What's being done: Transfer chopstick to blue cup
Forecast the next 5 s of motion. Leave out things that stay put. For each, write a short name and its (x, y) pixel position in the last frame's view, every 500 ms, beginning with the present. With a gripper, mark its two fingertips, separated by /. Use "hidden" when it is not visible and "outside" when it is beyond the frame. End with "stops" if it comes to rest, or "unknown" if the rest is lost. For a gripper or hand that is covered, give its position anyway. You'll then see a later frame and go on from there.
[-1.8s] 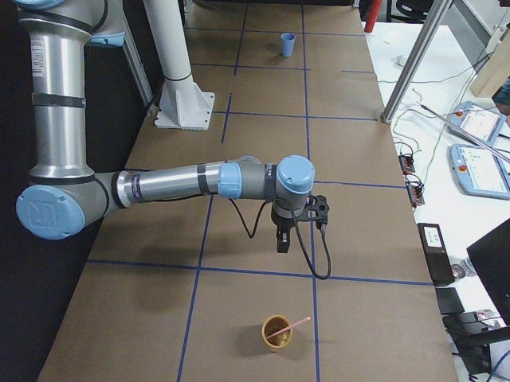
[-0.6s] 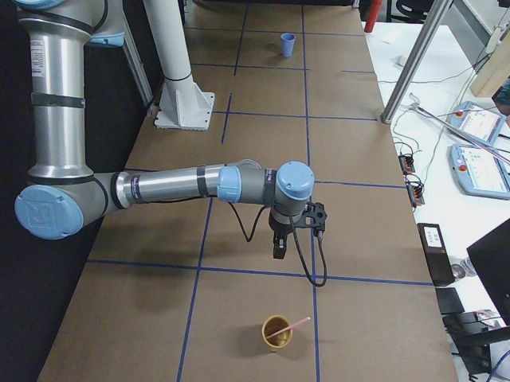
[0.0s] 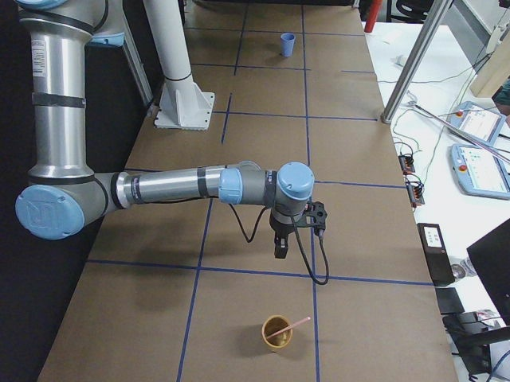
blue cup: (288, 45) (288, 45) (288, 45) (288, 51) (290, 65) (291, 79) (291, 90) (289, 100) (288, 107) stops
robot's left gripper: (290, 5)/(289, 11) (293, 23)/(294, 29) (289, 34)/(290, 41) (288, 39)/(288, 44) (292, 43)/(292, 43) (297, 61)/(298, 62) (288, 93)/(289, 94) (286, 104)/(286, 104) (286, 103)/(287, 103) (286, 101)/(287, 104) (286, 82)/(290, 89)
robot's right gripper: (278, 226)/(279, 253) (278, 223)/(280, 250) (279, 221)/(281, 247) (279, 220)/(281, 247) (279, 220)/(281, 246) (280, 217)/(282, 243) (281, 212)/(284, 238) (281, 208)/(285, 233) (281, 207)/(285, 233) (281, 207)/(285, 233) (278, 211)/(283, 237)

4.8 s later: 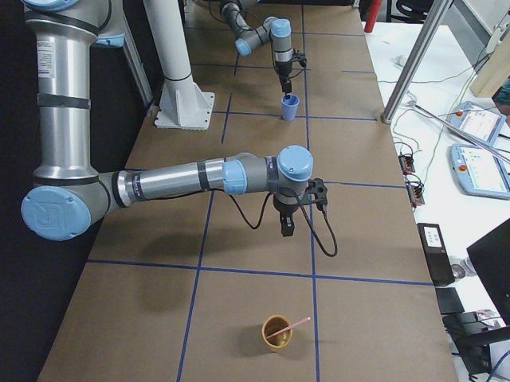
pink chopstick: (288, 328) (288, 328) (288, 328) (288, 328) (288, 328) (288, 328) (289, 328) (297, 325) (308, 315) (321, 264) (327, 144)
robot's left gripper: (285, 95)/(288, 101) (288, 75)/(293, 82) (290, 73)/(294, 79) (290, 72)/(295, 79) (290, 72)/(295, 79) (291, 72)/(295, 78) (291, 72)/(295, 78) (291, 72)/(295, 78) (291, 72)/(296, 78) (291, 71)/(296, 77) (293, 69)/(298, 75)
robot's right gripper: (281, 206)/(285, 232) (278, 234)/(283, 261) (282, 281)/(285, 312) (292, 295)/(293, 328) (305, 302)/(306, 334) (306, 308)/(307, 335) (306, 320)/(306, 327) (313, 315)/(314, 318) (331, 305)/(331, 309) (342, 234)/(342, 237) (344, 138)/(345, 140)

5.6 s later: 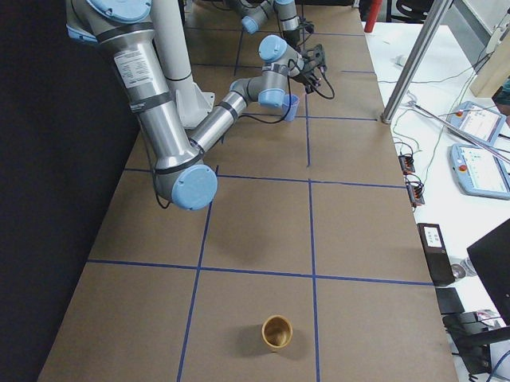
pink chopstick: (306, 92) (302, 92) (298, 92) (295, 92) (295, 96) (296, 99) hidden hidden (296, 99) stops
robot's left gripper: (296, 66)/(301, 72) (296, 66)/(301, 71) (296, 66)/(301, 72) (296, 66)/(301, 72) (297, 62)/(301, 68) (298, 41)/(299, 49) (301, 12)/(300, 20) outside/(296, 0) outside/(290, 1) outside/(285, 5) outside/(283, 3)
robot's right gripper: (317, 82)/(318, 84) (304, 71)/(304, 73) (303, 76)/(303, 78) (299, 80)/(299, 85) (294, 72)/(298, 88) (305, 99)/(309, 115) (317, 154)/(325, 174) (309, 217)/(320, 243) (299, 242)/(309, 269) (296, 252)/(305, 279) (300, 240)/(310, 267)

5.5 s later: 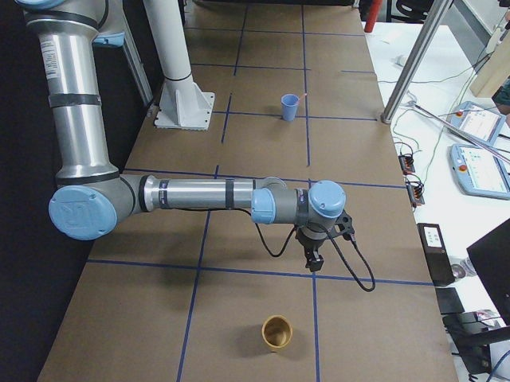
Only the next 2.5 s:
robot's right gripper: (297, 241)/(307, 267) (282, 244)/(290, 272) (277, 243)/(283, 270) stops

